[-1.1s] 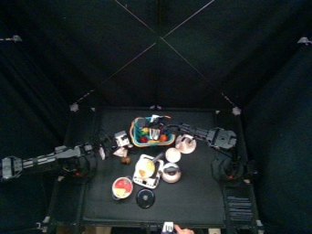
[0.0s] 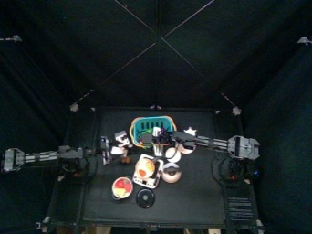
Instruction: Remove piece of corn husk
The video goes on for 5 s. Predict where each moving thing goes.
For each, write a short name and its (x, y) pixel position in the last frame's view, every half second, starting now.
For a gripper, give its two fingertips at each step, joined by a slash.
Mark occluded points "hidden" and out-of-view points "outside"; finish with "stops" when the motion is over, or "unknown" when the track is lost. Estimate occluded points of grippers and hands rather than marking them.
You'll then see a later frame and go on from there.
toy corn with green husk: (146, 141) (146, 148) (145, 154) (145, 156) stops
robot's left gripper: (125, 147)/(126, 159) (132, 149)/(132, 162) (138, 149)/(137, 160) (142, 151)/(141, 163) stops
robot's right gripper: (146, 150)/(146, 140) (147, 154)/(147, 145) (145, 160)/(145, 151) stops

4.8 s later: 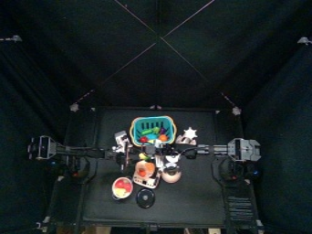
toy corn with green husk: (145, 157) (144, 156) (144, 156) (144, 156) (148, 152) (151, 148) (153, 146) stops
robot's left gripper: (143, 153)/(142, 163) (143, 152)/(142, 164) (144, 152)/(142, 164) (143, 149)/(143, 161) (137, 142)/(139, 153) (139, 140)/(142, 149) (144, 140)/(147, 149) (147, 140)/(150, 148) (148, 141)/(150, 147) stops
robot's right gripper: (145, 161)/(145, 151) (145, 160)/(145, 151) (144, 160)/(144, 151) (145, 160)/(145, 151) (152, 154)/(152, 144) stops

